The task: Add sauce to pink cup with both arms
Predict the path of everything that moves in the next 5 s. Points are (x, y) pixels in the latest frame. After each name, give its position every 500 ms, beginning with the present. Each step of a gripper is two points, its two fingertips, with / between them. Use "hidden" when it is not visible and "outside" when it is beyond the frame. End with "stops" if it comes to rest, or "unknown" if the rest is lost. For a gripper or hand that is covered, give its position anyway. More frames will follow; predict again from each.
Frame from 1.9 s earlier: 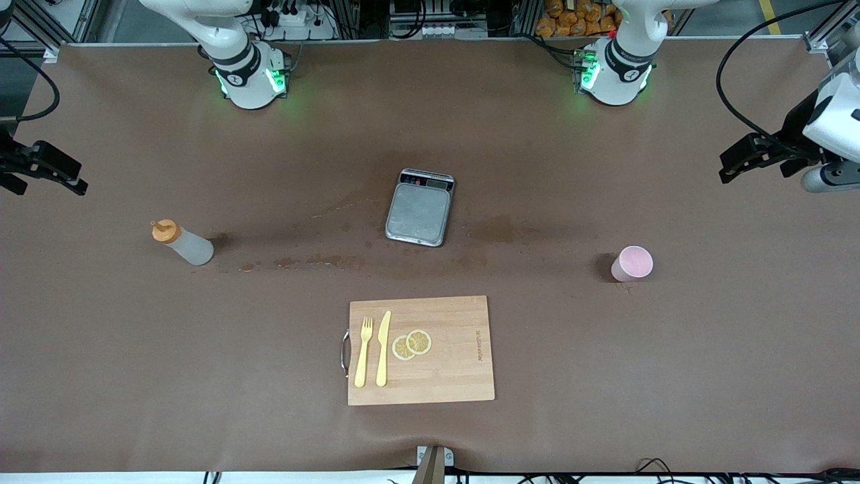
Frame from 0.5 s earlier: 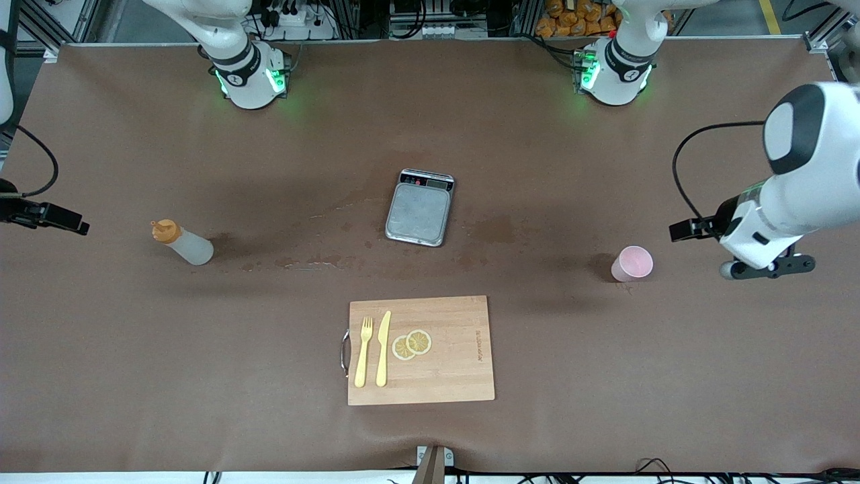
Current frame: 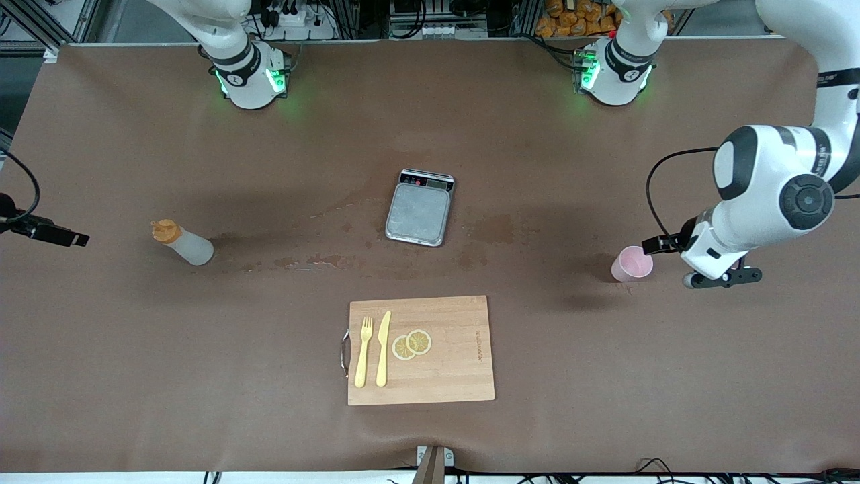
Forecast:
pink cup: (632, 263) (632, 263) (632, 263) (632, 263) (632, 267) (614, 265) (556, 254) (491, 233) (453, 219) (436, 215) (422, 212)
robot's left gripper: (647, 251)/(687, 246) (636, 252)/(673, 247) (633, 260)/(668, 255) (637, 262)/(660, 258) (647, 262)/(648, 262) (642, 267)/(643, 266) (574, 252)/(575, 251) (499, 225)/(500, 225) (463, 206)/(464, 205) (438, 201)/(439, 200) (429, 196)/(429, 195)
robot's right gripper: (50, 226)/(85, 241) (85, 217)/(97, 242) (107, 225)/(113, 255) (135, 227)/(137, 260) (169, 229)/(171, 262) (179, 226)/(183, 259) (183, 225)/(189, 258) (189, 228)/(193, 253) (193, 229)/(197, 247) stops

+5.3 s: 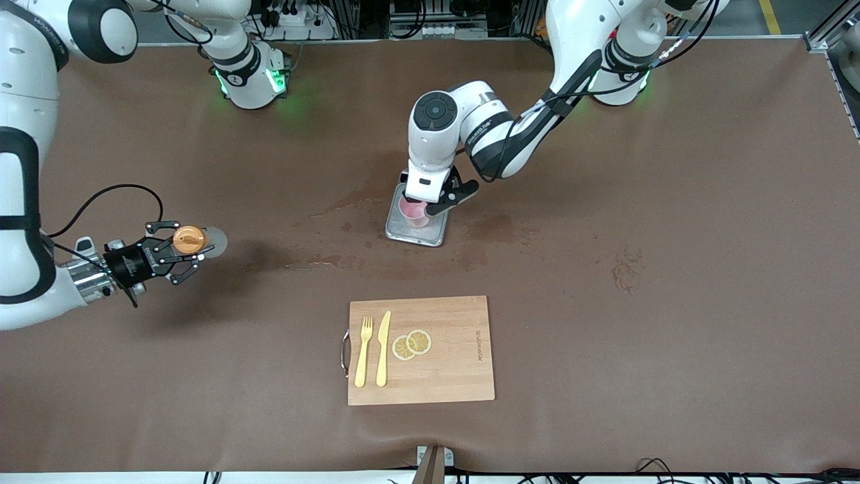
sauce bottle with orange cap: (200, 242) (213, 237) (226, 232) (245, 226) (276, 219) (302, 209) (328, 197) (345, 191) (352, 190) (341, 196) (319, 206)
robot's left gripper: (427, 199)/(429, 197) (422, 218)/(447, 204) (494, 227)/(532, 207) (620, 243)/(667, 231) (678, 227)/(729, 218) (716, 208)/(771, 203) (751, 189)/(806, 187) (742, 181)/(796, 180) (737, 181)/(791, 181) stops
robot's right gripper: (207, 229)/(214, 245) (211, 225)/(218, 241) (227, 221)/(234, 237) (253, 211)/(260, 228) (273, 206)/(277, 222) (297, 193)/(298, 210) (326, 177)/(323, 193) (323, 171)/(321, 186) (323, 171)/(320, 185) (319, 178)/(317, 193) (304, 194)/(304, 208)

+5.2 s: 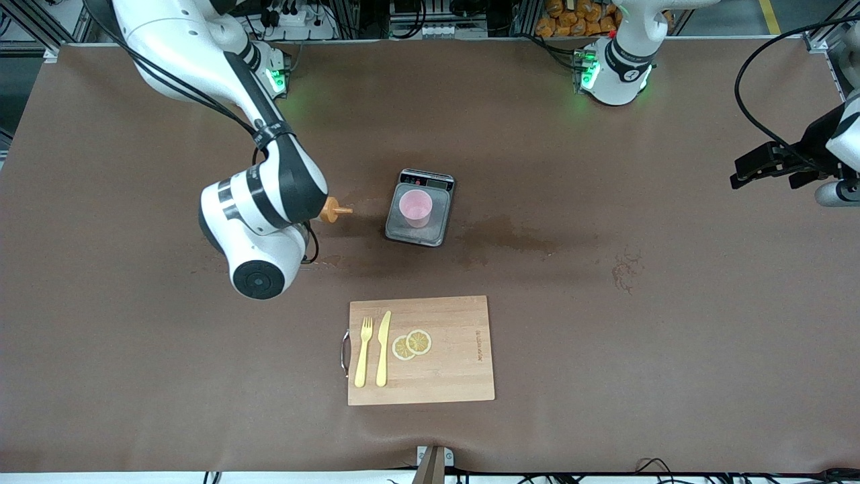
sauce bottle with orange cap: (309, 210) (266, 215) (250, 211) (210, 216) (169, 221) (172, 227) (178, 232) (180, 236) stops
robot's left gripper: (735, 184)/(789, 183) (739, 184)/(793, 183) (741, 184)/(795, 183) (743, 184)/(797, 183) (742, 184)/(796, 182) (749, 184)/(805, 181) stops
robot's right gripper: (301, 196)/(302, 210) (266, 202)/(271, 217) (252, 199)/(259, 213) (191, 200)/(200, 213) (167, 208)/(174, 221) (176, 218)/(180, 230) (189, 223)/(192, 235) (189, 223)/(193, 241) (177, 220)/(186, 252) (135, 220)/(145, 256) (111, 218)/(119, 255)

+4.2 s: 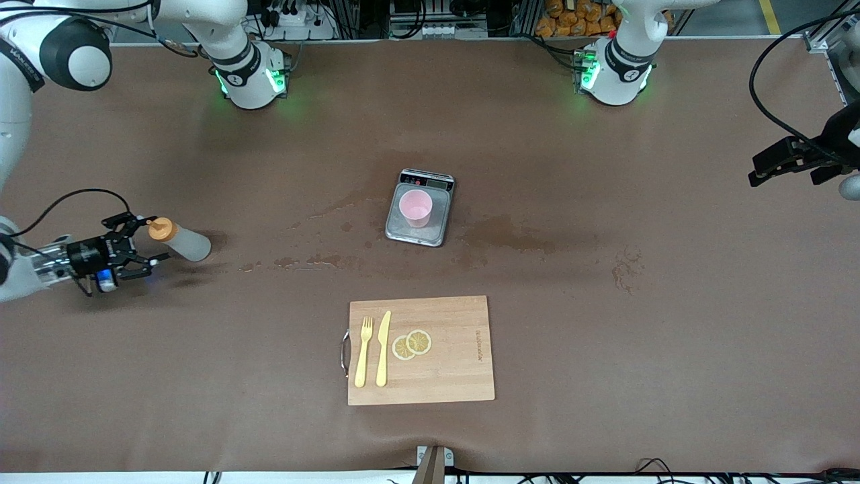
robot's right gripper: (159, 219)/(170, 253) (124, 220)/(134, 257) (108, 215)/(118, 251) (128, 204)/(146, 237) (161, 198)/(198, 221) (109, 211)/(159, 213) (96, 218)/(151, 209) (116, 201)/(170, 192) (113, 202)/(166, 192) (94, 202)/(149, 193) (92, 202)/(147, 193)

